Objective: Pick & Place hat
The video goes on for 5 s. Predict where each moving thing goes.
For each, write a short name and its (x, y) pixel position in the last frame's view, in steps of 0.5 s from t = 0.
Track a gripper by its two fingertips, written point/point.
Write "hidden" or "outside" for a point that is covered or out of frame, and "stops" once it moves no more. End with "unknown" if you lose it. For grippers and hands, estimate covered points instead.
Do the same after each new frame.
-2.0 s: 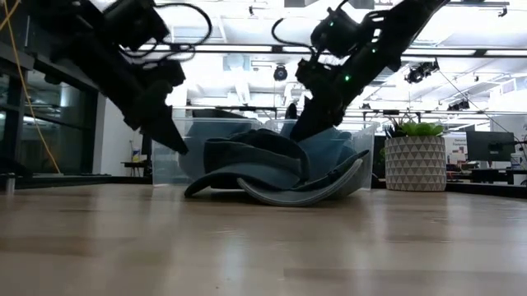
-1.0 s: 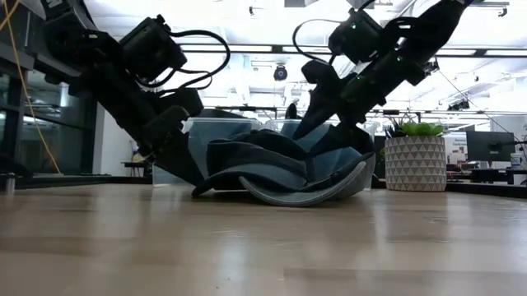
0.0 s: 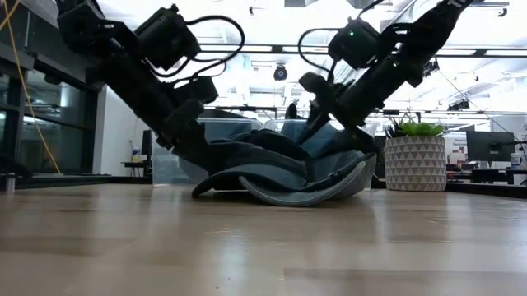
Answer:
dark teal baseball cap: (254, 164) (254, 164) (254, 165) (254, 166) (253, 167) (255, 159) (270, 117) (289, 67) (313, 46) (309, 32) (308, 26)
robot's left gripper: (220, 164)/(220, 164) (218, 174)/(218, 174) (218, 175)/(218, 175) (217, 176)/(217, 176) (217, 176)/(217, 176) (217, 176)/(217, 176) (229, 126)/(229, 126) (250, 47)/(250, 47) (265, 9)/(267, 9) (287, 2)/(300, 8) (303, 13)/(316, 27)
robot's right gripper: (297, 145)/(311, 159) (297, 146)/(303, 148) (296, 150)/(300, 150) (262, 154)/(267, 157) (257, 161)/(261, 166) (258, 151)/(258, 151) (273, 84)/(273, 84) (293, 19)/(293, 19) outside outside outside

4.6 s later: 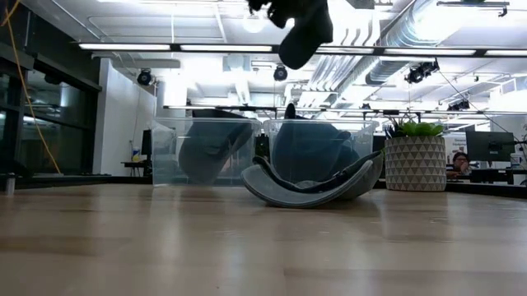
dark teal baseball cap: (306, 29) (309, 25) (307, 25) (304, 30) (307, 32) (307, 33) (309, 30) (309, 30) (307, 31) (307, 30) (317, 17)
robot's left gripper: (287, 2)/(301, 12) (307, 15)/(320, 31) (297, 16)/(309, 32) (292, 17)/(303, 35) (299, 12)/(310, 28) (296, 21)/(296, 22) (300, 18)/(300, 18) (299, 21)/(299, 21) (296, 24)/(296, 24) (298, 25)/(298, 25) (304, 8)/(304, 8)
robot's right gripper: outside outside outside outside outside outside outside outside outside outside/(356, 5) (353, 14)/(356, 23)

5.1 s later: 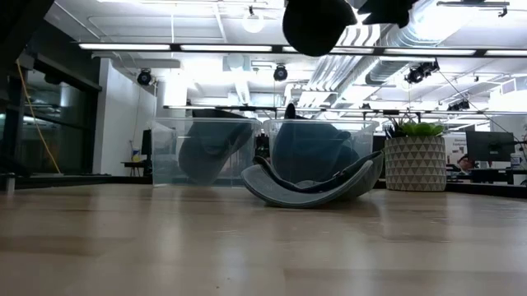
dark teal baseball cap: (319, 15) (326, 11) (333, 8) (336, 8) (334, 16) (333, 44) (319, 88) (315, 110) (312, 129) (313, 131) (316, 132)
robot's left gripper: (304, 3)/(304, 3) outside outside outside outside outside (255, 13)/(262, 12) (236, 32)/(243, 29) (202, 27)/(206, 21) (203, 32)/(207, 24) (221, 53)/(224, 41)
robot's right gripper: (354, 15)/(358, 23) (359, 2)/(359, 12) outside/(349, 12) (349, 4)/(349, 6) (347, 18)/(347, 19) (347, 41)/(347, 42) (332, 79)/(332, 80) (331, 112)/(332, 113) (326, 115)/(329, 118) (329, 106)/(336, 113) (349, 61)/(354, 72)

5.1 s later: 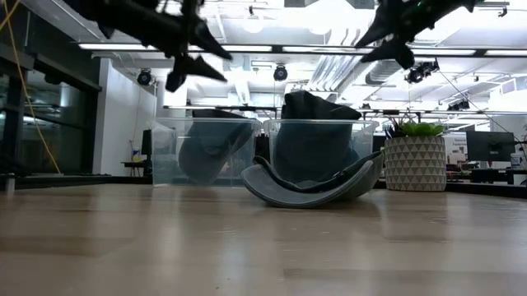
gray baseball cap: (315, 182) (315, 182) (315, 182) (315, 182) (313, 177) (306, 156) (296, 130) (282, 95) (269, 59) (259, 40) (255, 37)
robot's left gripper: (226, 65)/(230, 53) (239, 96)/(245, 83) (239, 95)/(244, 81) (239, 94)/(244, 79) (238, 93)/(243, 79) (238, 93)/(243, 79) (235, 76)/(239, 61) (214, 34)/(215, 20) (215, 33)/(216, 19) (223, 44)/(227, 12) (230, 55)/(235, 23)
robot's right gripper: (352, 50)/(357, 63) (390, 58)/(381, 70) (395, 129)/(378, 126) (376, 169)/(360, 159) (364, 189)/(345, 178) (347, 171)/(346, 170) (323, 118)/(321, 118) (302, 66)/(301, 65) (292, 43)/(291, 41) (286, 38)/(285, 36) (279, 31)/(278, 30)

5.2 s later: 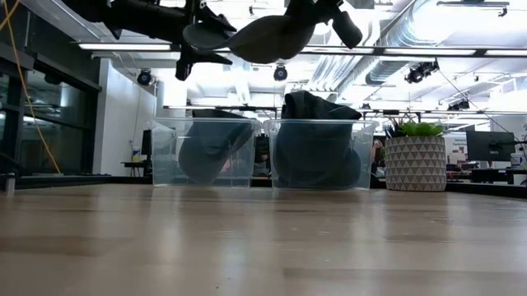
gray baseball cap: (255, 38) (255, 39) (254, 44) (246, 44) (225, 45) (214, 69) (214, 87) (215, 105) (214, 118) (213, 123) (210, 131)
robot's left gripper: (231, 52)/(235, 28) (233, 39)/(233, 39) (233, 41)/(233, 41) (231, 41)/(231, 41) (212, 26)/(212, 26) (203, 51)/(203, 51) (195, 73)/(195, 73) (204, 92)/(204, 92) (206, 101)/(206, 101) (204, 112)/(206, 110) (198, 108)/(207, 101)
robot's right gripper: (279, 31)/(278, 30) (279, 31)/(278, 29) (282, 34)/(275, 21) (292, 31)/(288, 17) (305, 40)/(308, 34) (312, 60)/(316, 62) (346, 52)/(349, 55) (350, 45)/(353, 49) stops

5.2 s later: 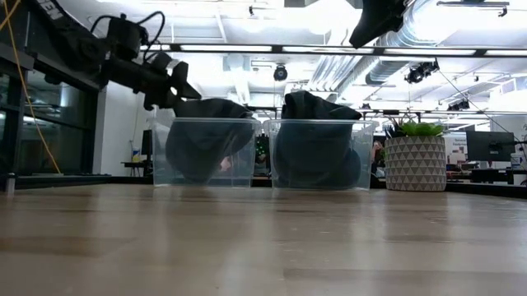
robot's left gripper: (193, 103)/(203, 96) (182, 71)/(188, 61) (161, 40)/(162, 33) (135, 34)/(135, 34) (126, 43)/(126, 43) (132, 31)/(132, 31) (131, 31)/(131, 31) (137, 42)/(137, 42) (144, 75)/(144, 75) (141, 81)/(141, 81) (141, 81)/(141, 81)
robot's right gripper: (349, 44)/(353, 49) (349, 39)/(351, 45) (348, 21)/(351, 32) (360, 28)/(362, 42) (382, 30)/(382, 37) (395, 41)/(395, 41) (397, 59)/(397, 59) (407, 68)/(407, 68) (405, 86)/(405, 86) stops

